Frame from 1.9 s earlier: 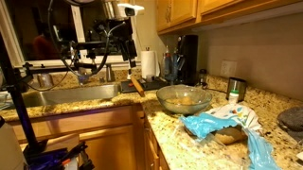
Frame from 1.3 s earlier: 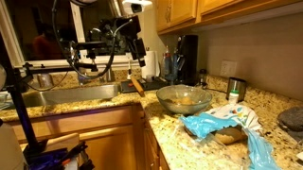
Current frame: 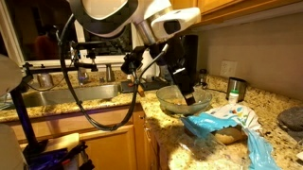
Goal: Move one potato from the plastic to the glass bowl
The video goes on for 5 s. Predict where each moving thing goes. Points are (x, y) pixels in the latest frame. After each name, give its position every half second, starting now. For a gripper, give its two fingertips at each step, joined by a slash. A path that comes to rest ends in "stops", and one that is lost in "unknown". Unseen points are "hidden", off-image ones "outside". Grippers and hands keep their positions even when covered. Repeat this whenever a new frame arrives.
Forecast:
black two-finger gripper: (191, 104)/(183, 97) (203, 115)/(193, 106) (214, 126)/(204, 115) (216, 131)/(206, 119) (228, 142)/(217, 127) (239, 148)/(226, 132) (249, 154)/(235, 137) (246, 148)/(232, 133) (243, 145)/(230, 131) (240, 144)/(228, 130) (235, 142)/(224, 129)

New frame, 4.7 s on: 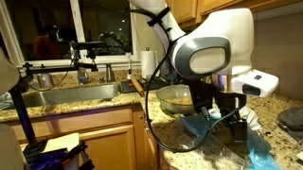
black two-finger gripper: (239, 143)/(227, 129) (233, 142)/(223, 129) (235, 148)/(224, 134) (235, 149)/(224, 134) (236, 148)/(225, 133) (240, 146)/(228, 132) (242, 148)/(229, 133) (241, 149)/(229, 134) (240, 153)/(229, 137) (240, 156)/(229, 140) (239, 152)/(228, 137)

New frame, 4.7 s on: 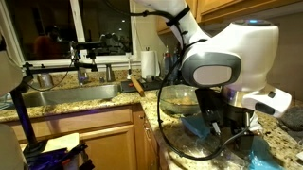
black two-finger gripper: (240, 155)/(229, 139) (238, 149)/(228, 134) (238, 149)/(228, 135) (238, 150)/(228, 136) stops

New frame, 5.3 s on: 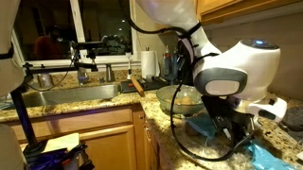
brown potato: (229, 136) (228, 137) (225, 140) (218, 139) (213, 136) (216, 119) (219, 102) (218, 86) (210, 81) (201, 86) (193, 92)
blue and clear plastic bag: (231, 136) (230, 136) (228, 135) (226, 134) (224, 134) stops
black two-finger gripper: (239, 150)/(223, 137) (240, 150)/(219, 137) (234, 147)/(216, 138) (227, 145)/(210, 136) (221, 140)/(204, 132) (224, 122)/(208, 116) (227, 104)/(211, 99) (226, 86)/(210, 83) (219, 81)/(202, 79) (209, 87)/(193, 85) (200, 93)/(186, 91)

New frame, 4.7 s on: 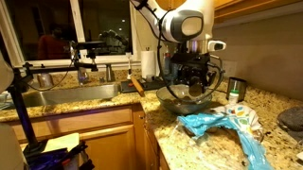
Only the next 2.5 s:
brown potato: (196, 90) (190, 93) (188, 95) (192, 93) (198, 92) (200, 101)
black two-finger gripper: (204, 91)/(189, 89) (196, 95)/(183, 93) (195, 96)/(182, 94) (199, 94)/(185, 92) (205, 94)/(192, 92) (211, 95)/(192, 92)

